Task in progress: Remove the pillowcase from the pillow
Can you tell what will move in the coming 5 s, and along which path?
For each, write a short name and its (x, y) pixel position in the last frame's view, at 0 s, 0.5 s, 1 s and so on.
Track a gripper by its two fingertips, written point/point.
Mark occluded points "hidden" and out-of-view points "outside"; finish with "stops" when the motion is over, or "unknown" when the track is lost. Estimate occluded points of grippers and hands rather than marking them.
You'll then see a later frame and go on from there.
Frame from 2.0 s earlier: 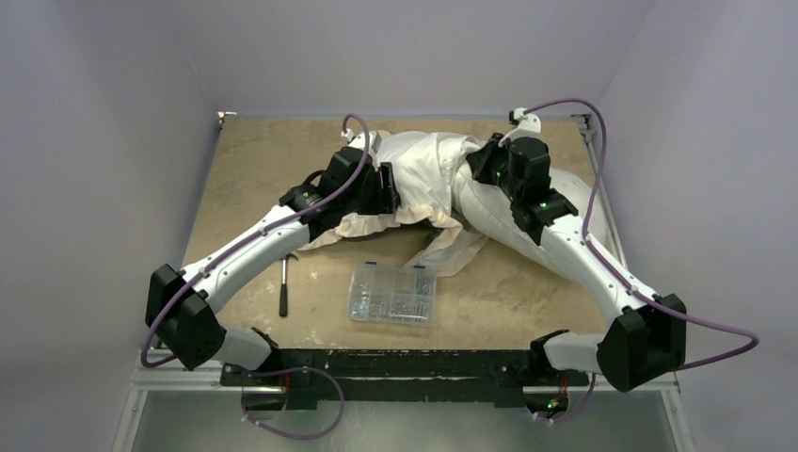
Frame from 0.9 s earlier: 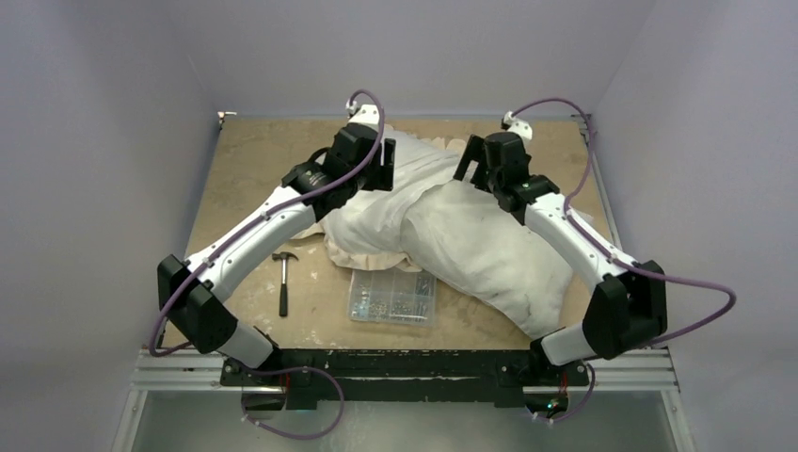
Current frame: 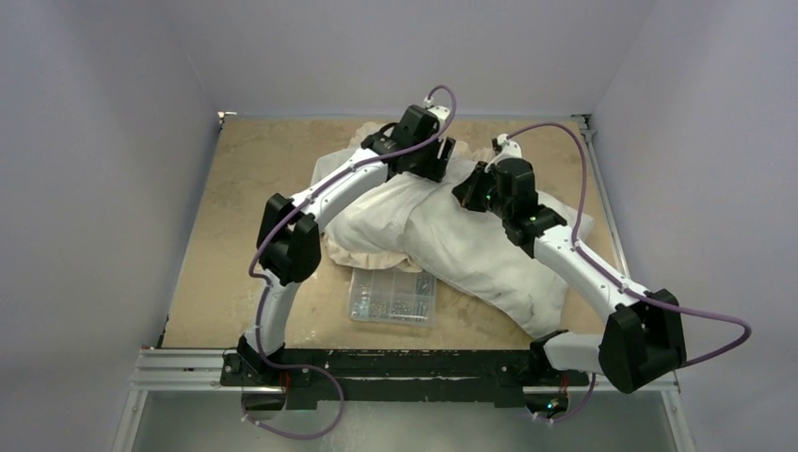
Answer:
white pillow: (459, 232) (459, 232) (451, 226) (442, 219) (437, 216) (438, 221) (417, 207) (410, 203) (407, 201) (413, 202) (414, 202)
ruffled pale pillowcase: (380, 200) (380, 200) (365, 203) (350, 207) (339, 211) (335, 217) (318, 218) (312, 216) (313, 213) (320, 212) (326, 211)
robot's left gripper: (423, 166)/(444, 175) (429, 173)/(430, 173) (426, 171)/(427, 171) (359, 145)/(360, 145) (316, 154)/(317, 153) (318, 172)/(319, 172) (302, 176)/(302, 176) (289, 174)/(301, 168) (287, 170)/(309, 163) (307, 219)/(330, 213) (325, 223)/(343, 218)
robot's right gripper: (453, 190)/(453, 190) (463, 180)/(494, 195) (462, 195)/(472, 199) (470, 177)/(470, 177) (465, 174)/(465, 174) (473, 173)/(473, 173) (513, 154)/(513, 154) (475, 130)/(495, 136) (375, 185)/(410, 181) (385, 209)/(386, 209) (385, 206)/(385, 206)

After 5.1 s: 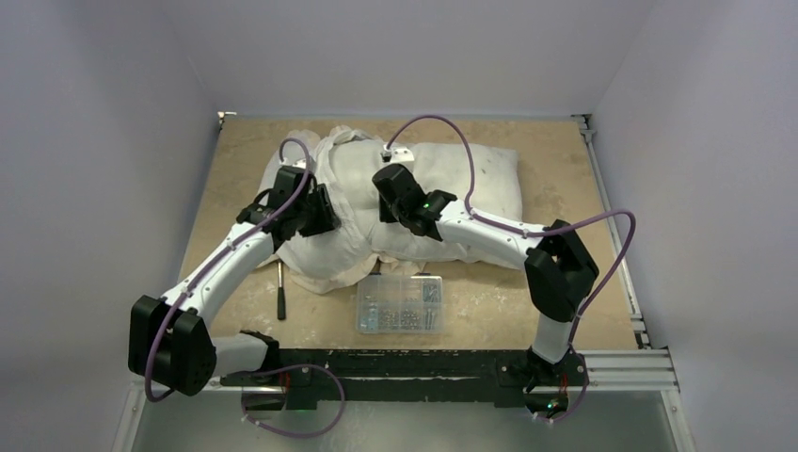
white pillow: (414, 202) (421, 197) (456, 198) (486, 203) (487, 205) (491, 209) (480, 209) (443, 211) (426, 217) stops
ruffled pale pillowcase: (327, 211) (339, 204) (363, 200) (381, 201) (382, 201) (375, 202) (368, 198) (352, 194) (338, 194) stops
robot's left gripper: (328, 225)/(339, 222) (320, 215)/(321, 215) (282, 208)/(283, 208) (323, 206)/(340, 201) (369, 164)/(394, 163) (386, 184)/(412, 188) (355, 193)/(357, 193) (309, 206)/(310, 205) (286, 220)/(287, 220) (298, 219)/(299, 218) (301, 219)/(302, 218)
robot's right gripper: (386, 206)/(386, 206) (405, 188)/(405, 188) (485, 146)/(485, 146) (474, 151)/(474, 151) (458, 158)/(458, 158) (447, 163)/(447, 163) (447, 170)/(447, 170) (441, 173)/(441, 173) (475, 128)/(475, 128) (366, 175)/(398, 166) (327, 203)/(362, 187)

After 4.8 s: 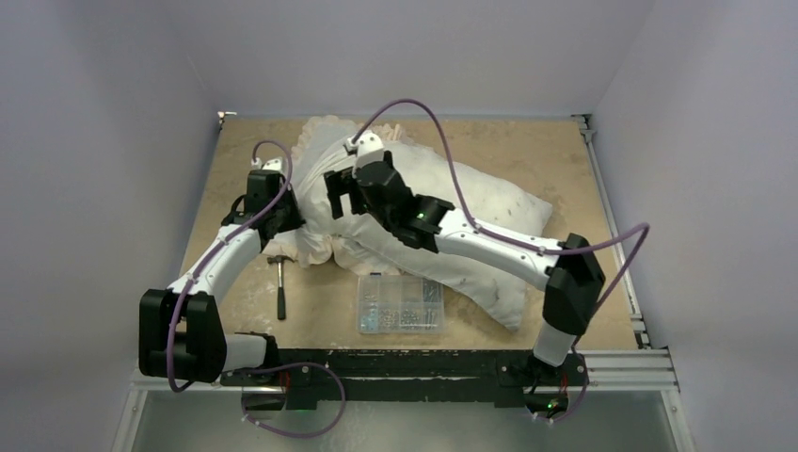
white pillow: (426, 221) (426, 221) (430, 221) (459, 221) (472, 219) (476, 216) (485, 213) (487, 211) stops
ruffled pale pillowcase: (334, 194) (334, 194) (335, 194) (347, 195) (355, 198) (359, 196) (363, 196) (369, 194) (374, 194) (371, 195) (361, 201)
robot's left gripper: (302, 218)/(303, 218) (301, 223)/(302, 223) (302, 224)/(303, 223) (318, 217)/(319, 217) (350, 212)/(351, 212) (342, 202)/(344, 202) (336, 184)/(361, 181) (363, 198)/(388, 199) (379, 211)/(382, 211) (313, 212)/(315, 211) (293, 207)/(295, 207)
robot's right gripper: (330, 193)/(367, 179) (333, 219)/(364, 202) (358, 210)/(359, 210) (388, 194)/(388, 194) (398, 172)/(398, 172) (411, 163)/(411, 163) (430, 148)/(430, 148) (430, 145)/(431, 145) (430, 146)/(430, 146) (452, 138)/(453, 138) (456, 149)/(457, 149)

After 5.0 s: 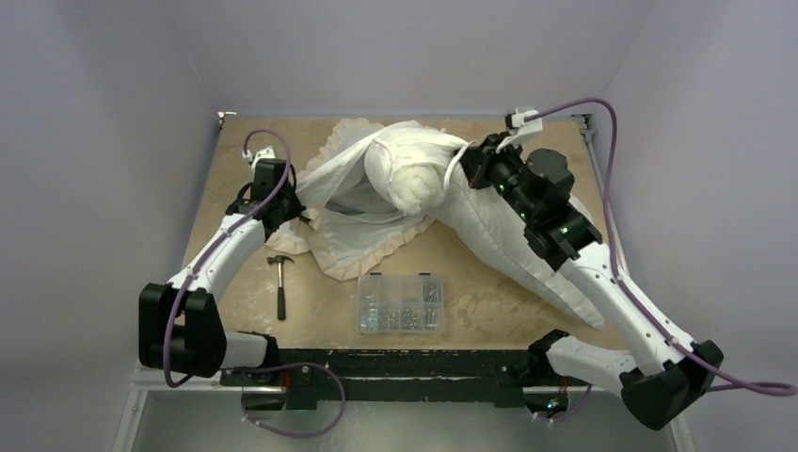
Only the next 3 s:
white pillow: (491, 210) (470, 199) (503, 195) (547, 210) (525, 234) (515, 232) (512, 232)
ruffled pale pillowcase: (360, 201) (336, 204) (334, 176) (346, 162) (348, 172) (340, 175) (337, 175)
robot's left gripper: (293, 208)/(294, 207) (273, 211)/(274, 210) (270, 146)/(271, 145) (321, 111)/(322, 110) (300, 200)/(316, 194) (248, 208)/(280, 199) (193, 235)/(235, 213)
robot's right gripper: (458, 148)/(458, 148) (471, 136)/(472, 136) (509, 109)/(509, 109) (559, 118)/(560, 119) (509, 130)/(526, 142) (523, 113)/(551, 142) (611, 138)/(629, 171)

